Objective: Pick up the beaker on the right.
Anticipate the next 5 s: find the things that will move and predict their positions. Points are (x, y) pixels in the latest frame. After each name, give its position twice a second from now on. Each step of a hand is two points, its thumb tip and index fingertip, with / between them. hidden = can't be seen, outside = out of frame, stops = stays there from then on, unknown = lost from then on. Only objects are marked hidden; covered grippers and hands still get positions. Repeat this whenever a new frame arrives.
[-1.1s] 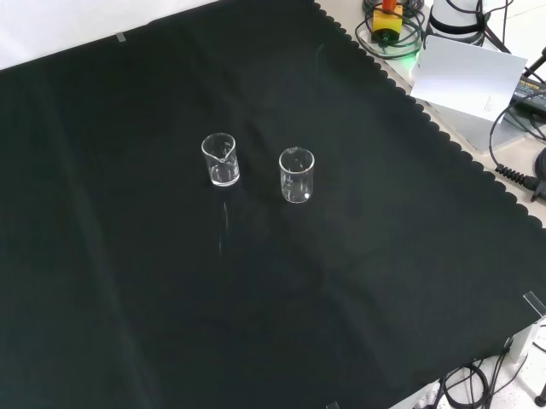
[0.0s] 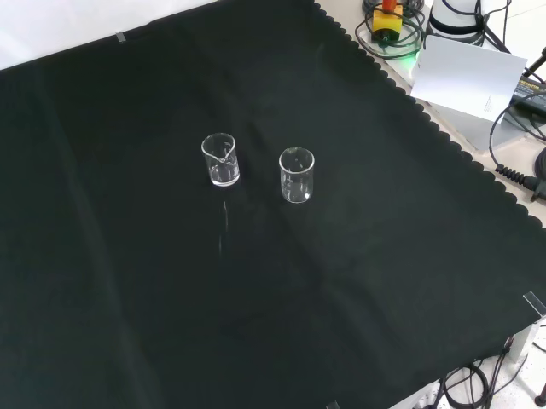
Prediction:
white five-fingered robot hand: outside outside (248, 23)/(194, 5) (239, 56)/(183, 44) (234, 68)/(175, 59) (234, 84)/(176, 79) (235, 102)/(179, 102) (240, 117)/(183, 120) (242, 128)/(184, 134) (243, 134)/(182, 143) (246, 141)/(186, 152)

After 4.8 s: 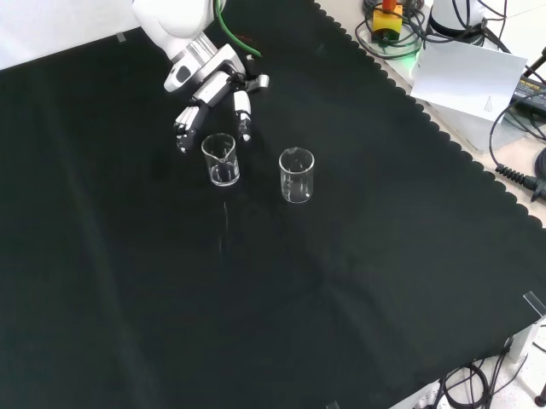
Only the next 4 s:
clear glass beaker: (221, 159) (221, 160) (222, 160) (222, 160) (220, 161) (221, 164) (221, 167) (220, 155) (217, 134)
white five-fingered robot hand: (246, 139)/(183, 151) (247, 143)/(189, 155) (248, 148)/(193, 159) (246, 153)/(190, 164) (244, 158)/(187, 170) (244, 163)/(196, 177) (245, 171)/(203, 183) (244, 163)/(203, 173) (241, 142)/(199, 153)

